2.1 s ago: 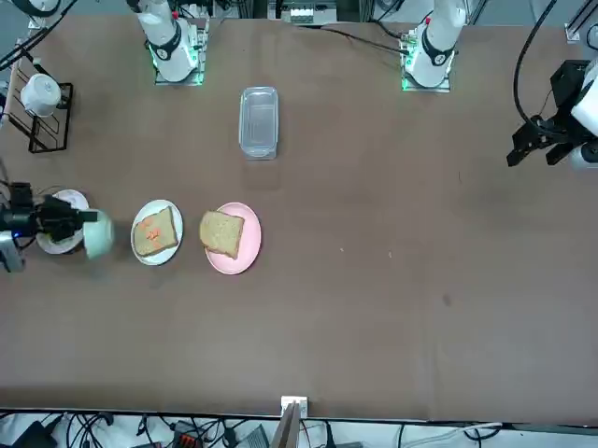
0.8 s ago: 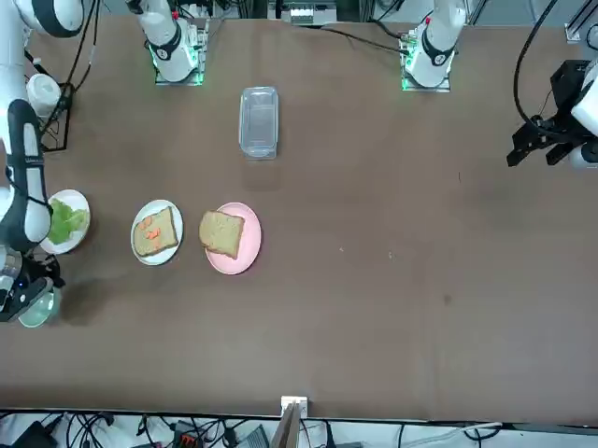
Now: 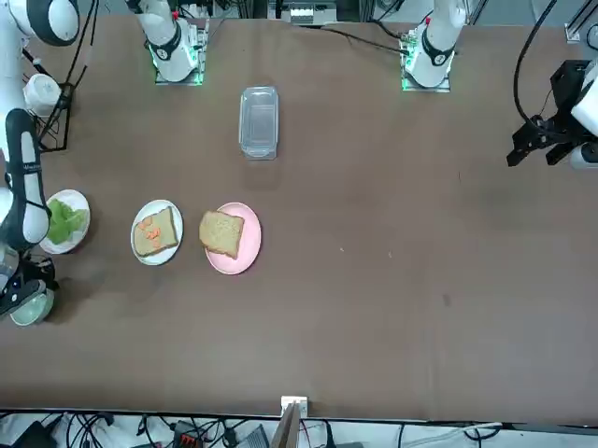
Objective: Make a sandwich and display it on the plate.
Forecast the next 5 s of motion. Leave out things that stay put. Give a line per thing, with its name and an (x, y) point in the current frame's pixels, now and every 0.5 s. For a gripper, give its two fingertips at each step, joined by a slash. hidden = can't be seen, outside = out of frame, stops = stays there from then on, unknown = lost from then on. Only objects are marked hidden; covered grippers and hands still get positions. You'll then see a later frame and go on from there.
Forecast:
green lettuce leaf: (61, 220) (61, 220) (61, 220) (61, 221) (62, 222) (62, 222) (62, 222) (62, 222) (60, 224) (69, 227) (88, 232)
left gripper: (58, 285)/(53, 288) (61, 281)/(48, 285) (55, 264)/(35, 266) (55, 237)/(34, 238) (65, 212)/(45, 215) (68, 210)/(48, 213) (70, 208)/(50, 212) (73, 206)/(53, 211) (62, 209)/(53, 213) (66, 214)/(61, 216) (84, 219)/(79, 222)

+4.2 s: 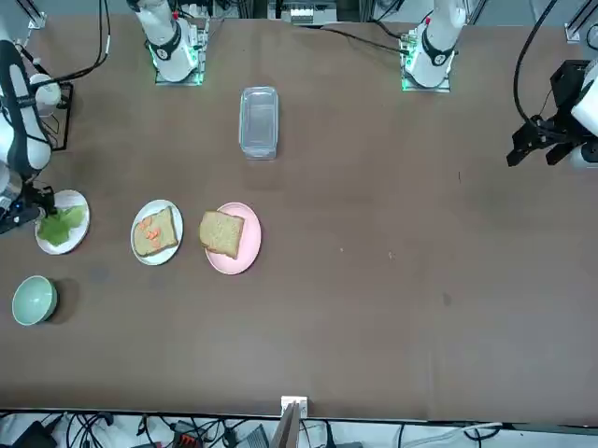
green lettuce leaf: (60, 225) (78, 230) (97, 234) (116, 239) (138, 238) (149, 238) stops
left gripper: (57, 211)/(52, 214) (75, 216)/(70, 219) (93, 221)/(88, 224) (110, 227)/(106, 230) (133, 224)/(129, 227) (147, 222)/(142, 225) (149, 220)/(144, 224) (151, 219)/(144, 224) (151, 218)/(134, 225) (166, 223)/(147, 228) (180, 227)/(161, 231)

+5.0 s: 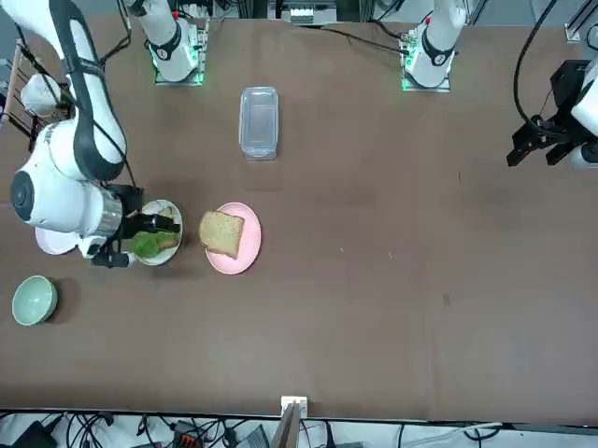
plain bread slice: (221, 233) (221, 233) (221, 233) (221, 233) (221, 233) (221, 234) (220, 236) (219, 238) (204, 229) (173, 218) (143, 212)
left gripper: (180, 227)/(161, 231) (193, 226)/(178, 230) (205, 225)/(194, 229) (212, 226)/(204, 230) (213, 228)/(206, 231) (212, 228)/(208, 231) (210, 227)/(206, 231) (208, 227)/(205, 231) (192, 219)/(189, 222) (160, 210)/(158, 214) (129, 206)/(127, 211)

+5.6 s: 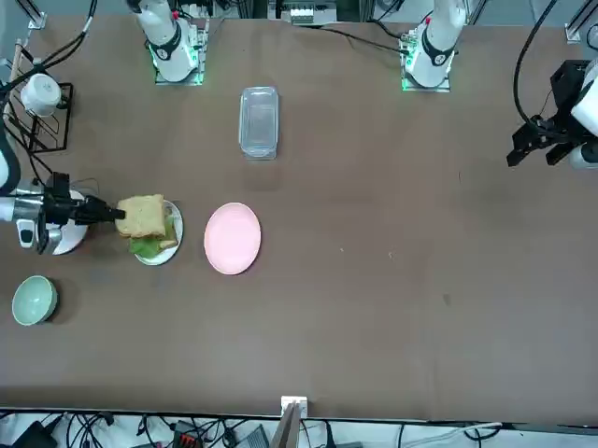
left gripper: (126, 214)/(124, 218) (128, 221)/(126, 226) (130, 223)/(128, 227) (131, 224)/(129, 229) (130, 224)/(128, 229) (131, 223)/(129, 228) (131, 224)/(129, 229) (129, 225)/(128, 232) (129, 227)/(128, 237) (130, 228)/(128, 242) (122, 230)/(119, 248)

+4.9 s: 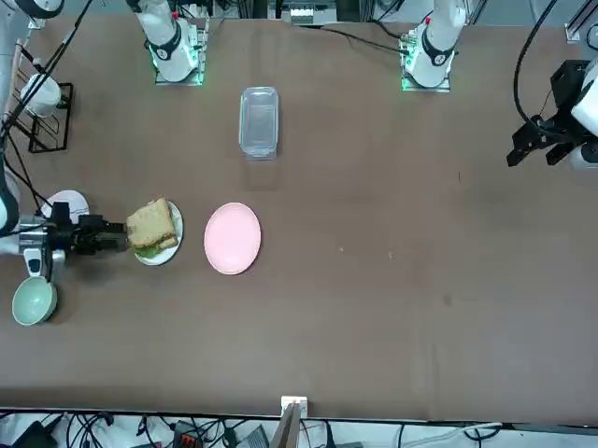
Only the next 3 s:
left gripper: (130, 229)/(128, 246) (98, 234)/(91, 253) (65, 231)/(44, 246) (39, 217)/(8, 227) (46, 192)/(8, 196) (70, 167)/(30, 168) (76, 147)/(36, 150)

